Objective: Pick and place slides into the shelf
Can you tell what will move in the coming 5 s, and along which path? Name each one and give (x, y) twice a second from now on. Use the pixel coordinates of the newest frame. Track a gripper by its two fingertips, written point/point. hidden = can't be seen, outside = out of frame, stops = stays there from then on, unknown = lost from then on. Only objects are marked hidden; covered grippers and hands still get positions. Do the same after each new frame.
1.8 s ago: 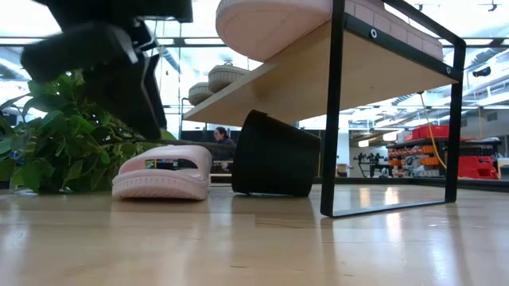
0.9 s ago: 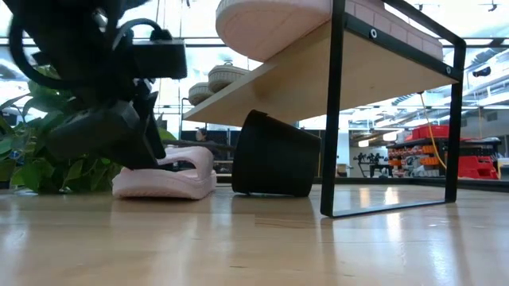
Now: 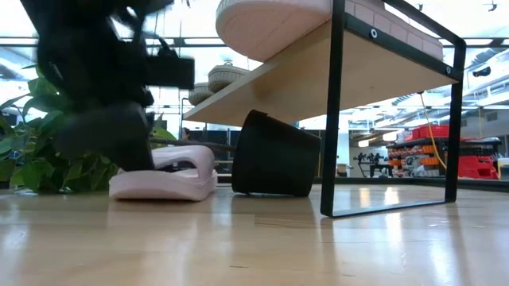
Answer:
pink slide sandal: (165, 174) (163, 174) (163, 174) (163, 174) (163, 175) (164, 176) (151, 174) (107, 129) (94, 79) (107, 52) hidden
robot's left gripper: (152, 179)/(152, 179) (146, 149)/(146, 151) (164, 139)/(164, 147) (182, 140)/(182, 159) (184, 155)/(184, 170) (179, 168)/(179, 169) (154, 167)/(154, 167) (103, 88)/(103, 88) outside outside outside

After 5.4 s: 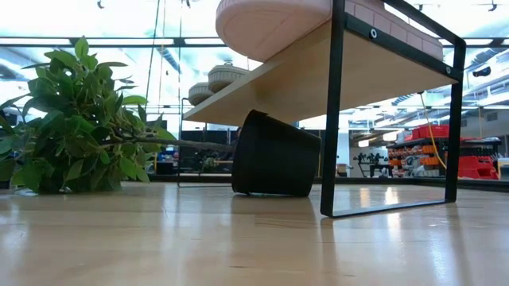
pink slide sandal: hidden hidden hidden hidden hidden hidden (280, 14) (282, 26) (282, 31) (283, 34) (285, 36)
robot's left gripper: outside outside outside outside outside outside outside outside (242, 8)/(242, 8) (242, 17)/(242, 17) (232, 12)/(230, 16)

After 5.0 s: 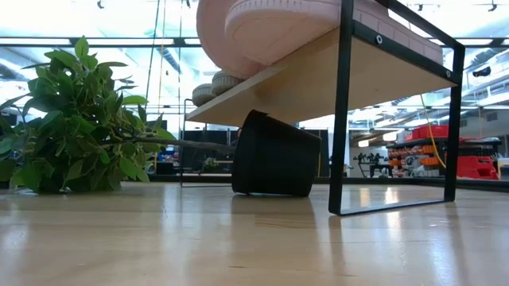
robot's left gripper: (232, 12)/(230, 16) outside outside (173, 4)/outside outside outside outside outside outside outside outside

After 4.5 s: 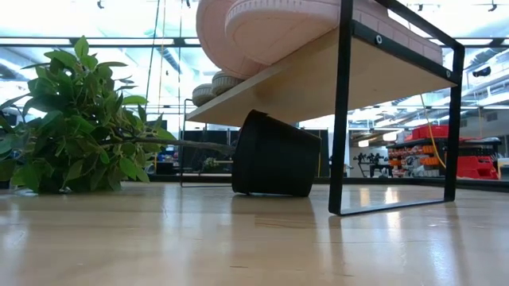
pink slide sandal: (285, 36) (285, 36) (285, 36) (285, 36) (285, 33) (281, 45) (279, 50) (285, 51) (296, 51) (301, 49) (304, 48)
pink slide sandal: (328, 29) (328, 29) (328, 29) (328, 29) (328, 29) (328, 29) (327, 31) (334, 32) (347, 30) (353, 29) (356, 30)
wooden shelf with black metal frame: (334, 98) (334, 98) (334, 98) (334, 98) (334, 98) (334, 98) (333, 99) (338, 99) (348, 98) (353, 98) (354, 98)
beige shoe: (236, 83) (236, 83) (236, 83) (236, 83) (236, 83) (235, 85) (236, 86) (239, 87) (245, 87) (249, 86) (250, 85)
robot's left gripper: outside outside (198, 25)/outside (217, 37)/(219, 11) (218, 32)/(219, 26) (215, 51)/(216, 45) (214, 61)/(215, 55) (218, 61)/(220, 55) (234, 48)/(236, 41) (230, 63)/(232, 56) (241, 39)/(244, 32)

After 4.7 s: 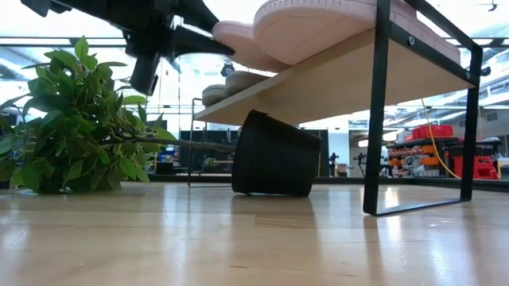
pink slide sandal: (301, 48) (306, 48) (312, 49) (316, 49) (314, 50) (314, 50) (314, 50) (318, 47) (323, 41) (320, 39) (317, 38)
pink slide sandal: (353, 29) (358, 30) (363, 31) (367, 30) (366, 27) (366, 27) (366, 27) (370, 27) (376, 25) (375, 19) (373, 14)
wooden shelf with black metal frame: (353, 98) (354, 98) (355, 98) (357, 98) (360, 97) (360, 97) (360, 97) (361, 97) (363, 96) (366, 95) (369, 93)
beige shoe: (249, 85) (251, 84) (253, 84) (255, 83) (255, 83) (255, 83) (255, 83) (258, 82) stops
robot's left gripper: (234, 49)/(236, 40) (237, 54)/(240, 47) (237, 65)/(240, 59) (250, 46)/(254, 39) (243, 58)/(249, 49) (241, 66)/(253, 45) (240, 67)/(254, 42) (253, 45)/(256, 39) (252, 27)/(255, 21) (247, 23)/(251, 16) (246, 19)/(250, 11)

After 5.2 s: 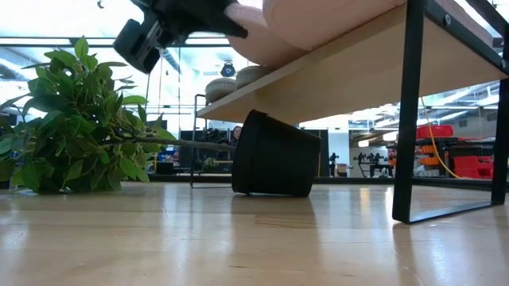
pink slide sandal: (316, 37) (319, 33) (323, 29) (325, 28) (326, 28) (326, 28) (326, 28) (326, 28) (326, 29) (328, 34) (328, 41)
pink slide sandal: (372, 12) (379, 7) (386, 2) (391, 1) (396, 0) (396, 0) (396, 0) (396, 0) (400, 0) stops
wooden shelf with black metal frame: (371, 92) (376, 91) (382, 90) (387, 88) (391, 87) (391, 87) (391, 87) (391, 87) (393, 87) stops
beige shoe: (260, 79) (263, 78) (266, 77) (267, 77) (267, 77) stops
robot's left gripper: (245, 31)/(250, 24) (262, 18)/(266, 8) (260, 6)/outside (263, 7)/outside (258, 23)/outside (247, 3)/outside outside outside (294, 38)/(295, 37) (295, 55)/(296, 54) (289, 74)/(290, 74)

